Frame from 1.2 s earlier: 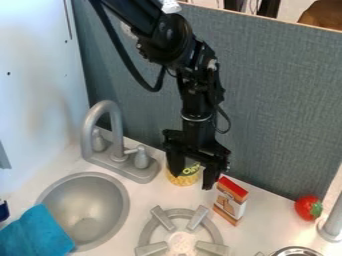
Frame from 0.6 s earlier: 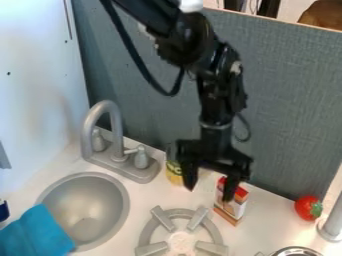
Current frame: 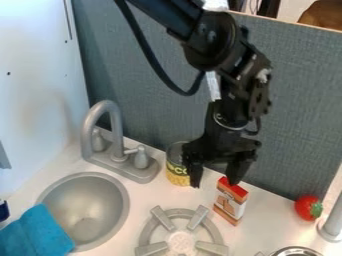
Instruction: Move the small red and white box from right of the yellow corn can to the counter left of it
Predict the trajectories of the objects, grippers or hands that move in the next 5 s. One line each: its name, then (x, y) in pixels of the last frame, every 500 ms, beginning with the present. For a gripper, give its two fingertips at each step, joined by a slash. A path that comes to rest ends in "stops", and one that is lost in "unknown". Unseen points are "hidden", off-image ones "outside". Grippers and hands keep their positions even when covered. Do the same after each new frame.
small red and white box: (231, 201) (231, 201) (231, 201) (231, 201) (231, 201) (232, 200) (240, 195) (240, 193) (218, 183) (177, 167) (156, 170)
black robot gripper: (195, 187)/(232, 184) (203, 204)/(237, 193) (212, 203)/(244, 192) (221, 203)/(251, 191) (228, 207)/(257, 195) (233, 214)/(257, 205) (239, 211)/(253, 206) (233, 205)/(251, 205) (209, 194)/(228, 194) (168, 179)/(187, 179) (147, 181)/(166, 181)

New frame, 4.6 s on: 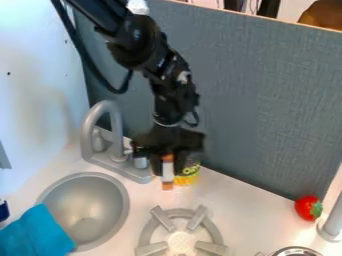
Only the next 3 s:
small red and white box: (168, 163) (153, 171) (143, 179) (144, 184) stops
black robot gripper: (158, 175)/(177, 175) (144, 183)/(163, 182) (135, 189)/(152, 189) (135, 195)/(153, 194) (135, 200)/(158, 199) (129, 199)/(161, 195) (126, 195)/(159, 190)

